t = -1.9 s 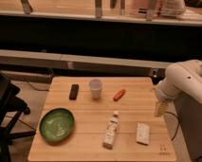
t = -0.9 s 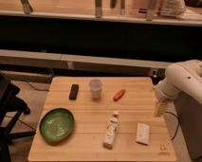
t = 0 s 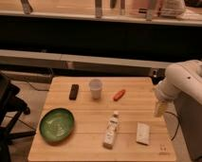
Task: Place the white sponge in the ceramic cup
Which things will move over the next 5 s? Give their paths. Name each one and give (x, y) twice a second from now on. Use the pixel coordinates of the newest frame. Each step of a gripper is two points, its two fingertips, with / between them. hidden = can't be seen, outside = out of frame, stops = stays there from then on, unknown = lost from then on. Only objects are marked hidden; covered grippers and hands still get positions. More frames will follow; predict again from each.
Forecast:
robot's right gripper: (156, 116)/(151, 94) (154, 124)/(147, 100) (152, 130)/(142, 107) (150, 133)/(138, 110) (149, 136)/(137, 114) (148, 138)/(135, 117) (148, 140)/(135, 119) (147, 142)/(134, 121) (147, 144)/(134, 123) (147, 144)/(134, 124) (148, 145)/(134, 124)

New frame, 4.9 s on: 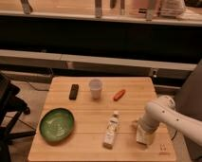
robot's right gripper: (147, 145)/(134, 124) (148, 145)/(134, 125) (145, 142)/(136, 129) (141, 136)/(139, 134) (140, 132)/(139, 130) (143, 136)/(137, 127) (145, 136)/(135, 122) (147, 137)/(133, 118) (147, 141)/(132, 122) (147, 142)/(132, 123) (147, 143)/(132, 124)

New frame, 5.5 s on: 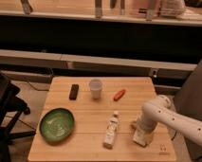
white sponge: (141, 136) (141, 135) (140, 134) (140, 132) (139, 130) (138, 126) (136, 122) (134, 117) (131, 109) (126, 101) (120, 93)
robot's right gripper: (147, 143)/(132, 125) (146, 142)/(133, 128) (141, 136)/(138, 132) (139, 133)/(138, 132) (138, 127)/(137, 126) (137, 126)/(136, 124) (136, 121)/(135, 120) (133, 112)/(132, 111) (129, 107)/(128, 106) (124, 99)/(123, 98) (117, 91)/(116, 90)

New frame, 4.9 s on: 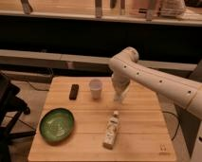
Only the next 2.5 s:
white sponge: (121, 94) (116, 89) (109, 84) (107, 82) (105, 80) (103, 80)
robot's right gripper: (118, 93)/(117, 92) (114, 88)/(112, 87) (107, 85)/(106, 84) (105, 82)/(103, 81) (103, 80)/(102, 79) (102, 80)/(101, 79)

